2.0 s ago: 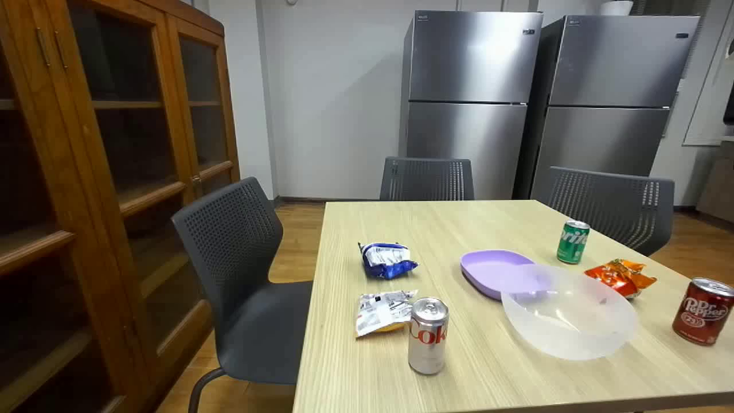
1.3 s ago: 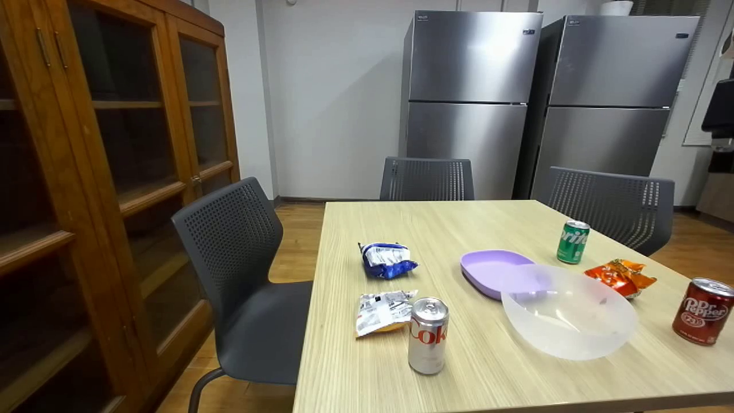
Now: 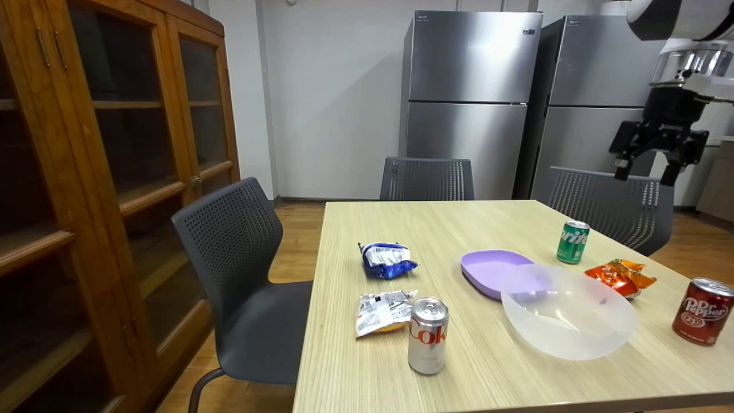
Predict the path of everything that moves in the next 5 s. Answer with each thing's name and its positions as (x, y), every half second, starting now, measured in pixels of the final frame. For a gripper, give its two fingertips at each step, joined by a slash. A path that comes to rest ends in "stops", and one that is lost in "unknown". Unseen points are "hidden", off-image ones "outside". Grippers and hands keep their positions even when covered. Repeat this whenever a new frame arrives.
green Sprite can: (572, 242) (572, 242) (572, 242) (572, 242) (572, 242) (572, 242) (572, 242) (572, 242) (566, 235) (560, 227) (546, 229)
gripper: (664, 185)/(623, 181) (651, 183)/(610, 180) (651, 198)/(610, 196) (635, 216)/(596, 215) (623, 224)/(586, 224) (607, 224)/(573, 225) (596, 226)/(565, 227) (586, 230)/(566, 231) (579, 224)/(559, 225) (574, 214)/(553, 215) (559, 216)/(538, 218)

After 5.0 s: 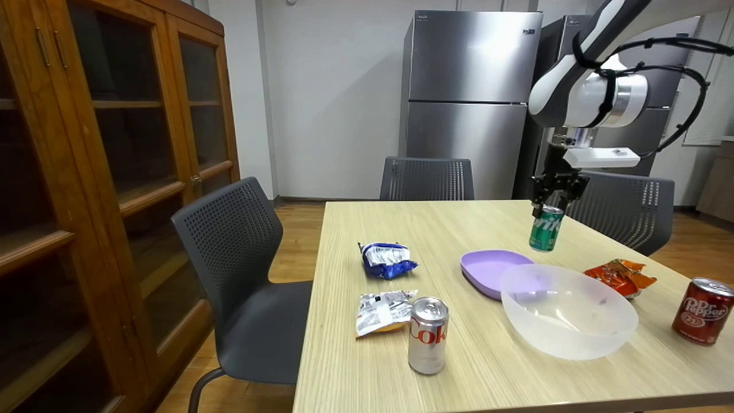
green Sprite can: (546, 229) (522, 238) (511, 241) (510, 243) (511, 246) stops
gripper: (559, 216)/(538, 218) (533, 225)/(514, 227) (521, 226)/(502, 229) (521, 229)/(502, 233) (521, 232)/(502, 236) (525, 220)/(498, 226) (535, 207)/(507, 212) (539, 208)/(511, 213) (574, 214)/(543, 218) (602, 223)/(566, 226) (623, 238)/(581, 239)

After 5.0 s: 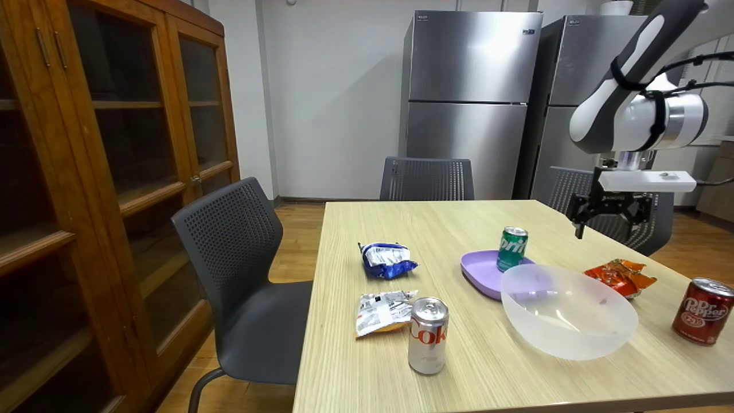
orange chip bag: (620, 279) (620, 279) (620, 279) (616, 278) (607, 274) (604, 264) (600, 247) (602, 238) (605, 239) (600, 250) (584, 262)
gripper: (623, 238)/(581, 239) (630, 257)/(586, 254) (632, 266)/(589, 263) (618, 271)/(599, 270) (609, 271)/(609, 271) (606, 257)/(606, 257) (605, 237)/(605, 237) (605, 229)/(605, 229) (617, 225)/(617, 225) (616, 236)/(616, 236) (592, 247)/(592, 247)

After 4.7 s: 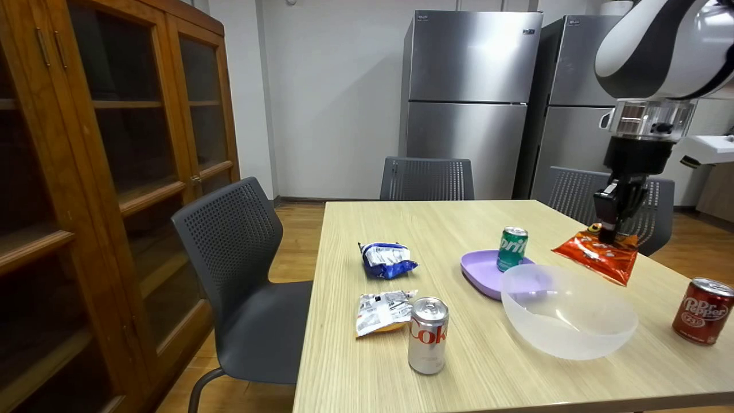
orange chip bag: (598, 255) (572, 268) (566, 282) (563, 298) (560, 309) stops
gripper: (607, 241)/(607, 241) (580, 253)/(580, 253) (568, 273)/(568, 273) (561, 282)/(559, 284) (563, 266)/(553, 275) (583, 230)/(566, 241) (617, 224)/(595, 233) (637, 227)/(609, 233) (637, 227)/(608, 233) (636, 226)/(607, 233) (663, 232)/(632, 239)

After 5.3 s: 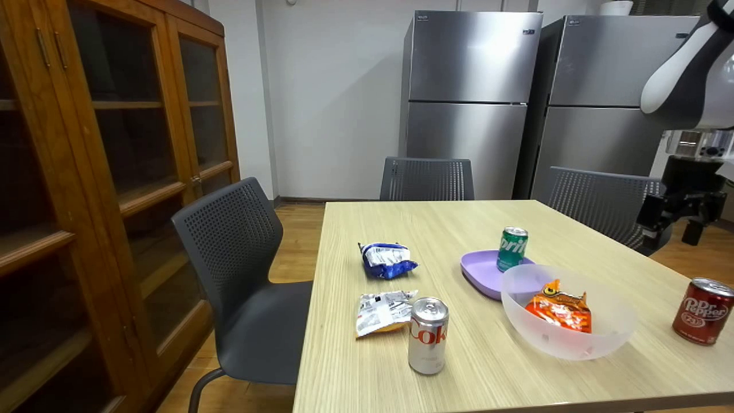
red Dr Pepper can: (703, 311) (703, 311) (701, 308) (699, 302) (690, 293) (641, 262) (592, 232) (558, 221) (529, 218) (511, 225) (497, 235)
gripper: (687, 243)/(653, 249) (710, 268)/(673, 273) (724, 289)/(684, 293) (719, 300)/(693, 303) (705, 279)/(680, 283) (653, 236)/(632, 241) (602, 215)/(585, 221) (560, 206)/(547, 212) (535, 205)/(524, 212) (516, 213)/(506, 220) (502, 224)/(494, 232)

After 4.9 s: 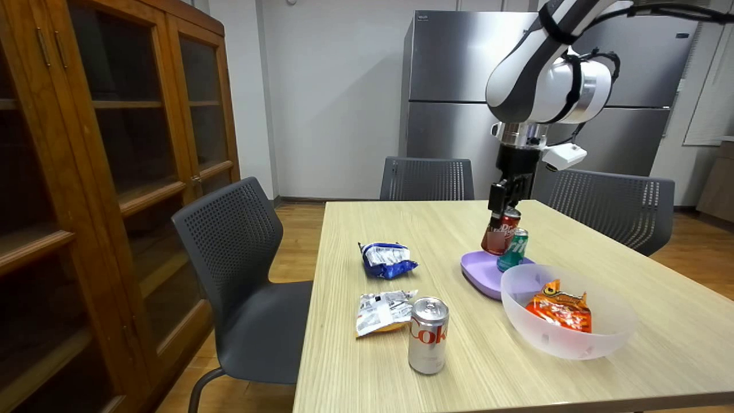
red Dr Pepper can: (500, 232) (490, 245) (486, 247) (482, 249) stops
gripper: (505, 220)/(496, 228) (495, 233)/(487, 242) (487, 236)/(479, 245) (487, 229)/(477, 242) (487, 211)/(476, 225) (492, 197)/(482, 211) (498, 196)/(489, 210) (490, 201)/(482, 216) (458, 207)/(452, 224) (429, 214)/(426, 231) (409, 221)/(410, 239)

